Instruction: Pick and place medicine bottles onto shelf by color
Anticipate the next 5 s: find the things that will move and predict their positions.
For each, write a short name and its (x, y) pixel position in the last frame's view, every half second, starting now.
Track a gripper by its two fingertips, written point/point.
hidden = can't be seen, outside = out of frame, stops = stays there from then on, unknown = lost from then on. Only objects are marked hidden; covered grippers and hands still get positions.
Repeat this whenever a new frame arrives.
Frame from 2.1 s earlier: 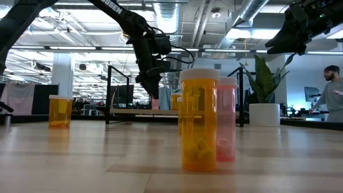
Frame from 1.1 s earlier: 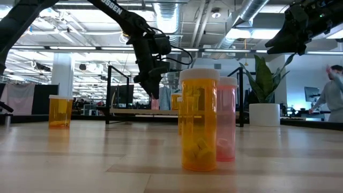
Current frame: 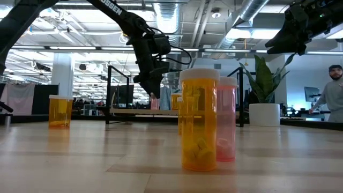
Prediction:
orange medicine bottle: (60, 112) (60, 112) (60, 112) (60, 112) (60, 112) (60, 112) (60, 112) (58, 112) (72, 107) (99, 97) (135, 81)
robot's left gripper: (154, 99)/(158, 99) (157, 89)/(161, 89) (150, 62)/(153, 61) (107, 53)/(113, 51) (67, 75)/(76, 77) (61, 93)/(75, 95) (61, 92)/(76, 95) (56, 105)/(72, 108) (65, 110)/(77, 111) (105, 93)/(113, 91) (136, 82)/(142, 79)

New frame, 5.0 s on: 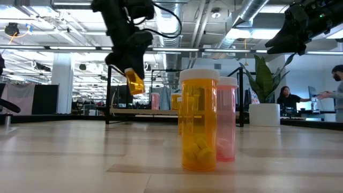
orange medicine bottle: (135, 81) (154, 85) (173, 89) (174, 93) (177, 98) (177, 99) (174, 99) stops
robot's left gripper: (136, 82)/(142, 79) (160, 85)/(165, 84) (175, 89)/(177, 89) (177, 91)/(176, 93) (181, 95)/(179, 98) (180, 98)/(177, 101) (176, 100)/(175, 101) (172, 98)/(174, 98) (172, 101)/(176, 101) (173, 101)/(177, 101) (174, 104)/(179, 103)

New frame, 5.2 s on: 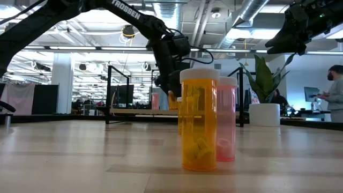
robot's left gripper: (174, 101)/(179, 101) (175, 90)/(180, 90) (166, 82)/(169, 82) (165, 91)/(167, 92) (171, 91)/(174, 91) (165, 92)/(167, 92) (169, 95)/(171, 96) (173, 94)/(175, 95) stops

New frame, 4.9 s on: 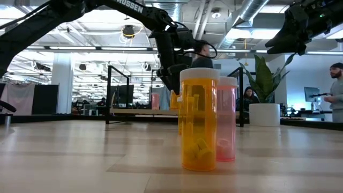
robot's left gripper: (173, 94)/(177, 95) (173, 94)/(177, 95) (173, 93)/(179, 94) (170, 78)/(175, 78) (156, 43)/(160, 42) (115, 37)/(122, 34) (148, 17)/(168, 0) outside outside outside outside

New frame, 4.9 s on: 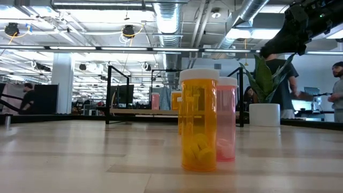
small pale yellow bottle: hidden hidden hidden hidden hidden (54, 56) (166, 60) (189, 64) hidden hidden hidden
robot's left gripper: outside outside outside outside outside (58, 52)/(65, 51) (166, 59)/(172, 54) (187, 67)/(192, 62) (182, 96)/(186, 95) (178, 109)/(181, 109) (179, 111)/(182, 112)

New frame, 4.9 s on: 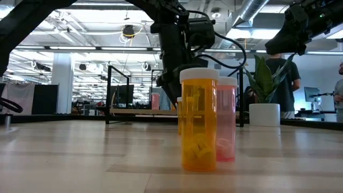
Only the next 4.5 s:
robot's left gripper: (179, 111)/(182, 112) (179, 112)/(184, 113) (189, 103)/(195, 102) (184, 77)/(192, 74) (136, 24)/(142, 21) (96, 17)/(103, 12) (109, 44)/(114, 35) (110, 39)/(114, 31) (98, 26)/(99, 15) (90, 25)/(90, 14)
robot's right gripper: (264, 46)/(266, 53) (264, 46)/(266, 53) (264, 46)/(266, 53) (264, 46)/(266, 53) (264, 46)/(266, 53) (263, 46)/(266, 53) (256, 29)/(259, 42) outside/(235, 1) outside outside

